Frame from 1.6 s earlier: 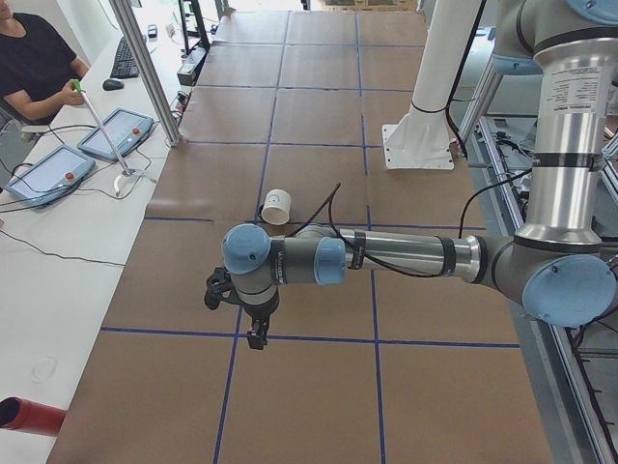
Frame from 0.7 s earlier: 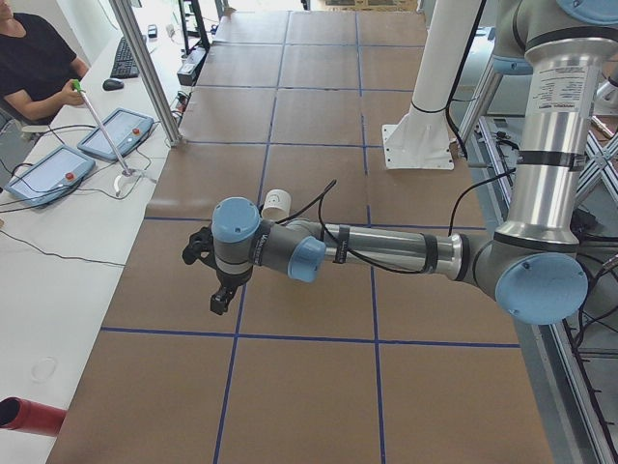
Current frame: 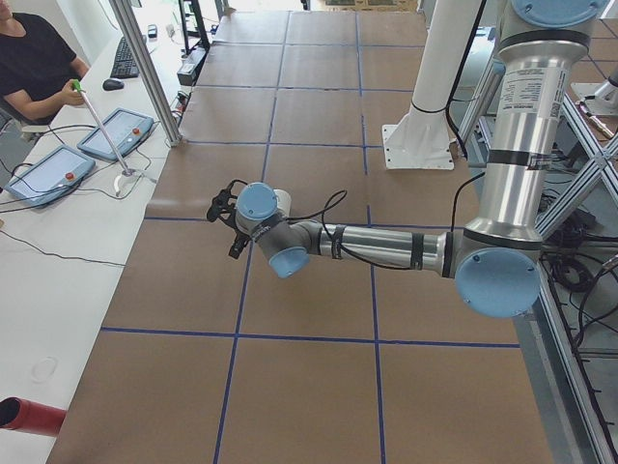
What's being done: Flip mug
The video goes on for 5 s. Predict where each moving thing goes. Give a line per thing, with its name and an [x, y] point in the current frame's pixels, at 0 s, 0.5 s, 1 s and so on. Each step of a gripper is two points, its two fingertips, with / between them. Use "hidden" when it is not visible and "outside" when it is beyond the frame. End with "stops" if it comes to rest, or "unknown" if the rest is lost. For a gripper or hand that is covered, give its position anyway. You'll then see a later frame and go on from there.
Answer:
white mug with black handle: [276, 207] hidden hidden hidden hidden [276, 207] [278, 203] [283, 192] [289, 181] hidden [278, 124]
black two-finger gripper: [233, 257]/[238, 252] [246, 242]/[250, 237] [260, 228]/[263, 222] [271, 217]/[272, 210] [274, 213]/[275, 206] [277, 211]/[277, 204] [279, 205]/[279, 201] [283, 193]/[283, 189] [287, 181]/[287, 177] [278, 137]/[279, 133] [279, 114]/[280, 111]

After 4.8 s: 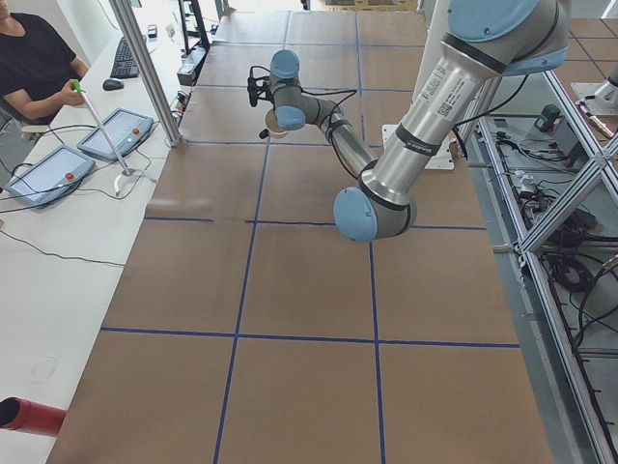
white mug with black handle: [277, 123] [280, 126] [284, 129] [286, 131] [288, 133] [299, 135] [304, 136] stops
black two-finger gripper: [277, 113]/[278, 109] [281, 117]/[282, 113] [286, 121]/[287, 117] [289, 124]/[290, 120] [292, 126]/[293, 122] [302, 128]/[303, 123] [306, 129]/[307, 124] [300, 125]/[302, 119] [287, 116]/[289, 111] [270, 159]/[272, 154] [251, 226]/[253, 221]

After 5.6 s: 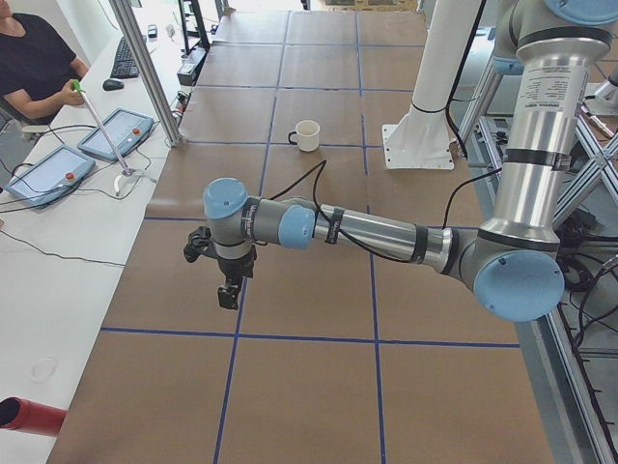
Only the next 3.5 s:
black two-finger gripper: [228, 308]/[230, 304] [236, 322]/[238, 317] [244, 336]/[246, 330] [249, 344]/[251, 339] [247, 342]/[250, 337] stops

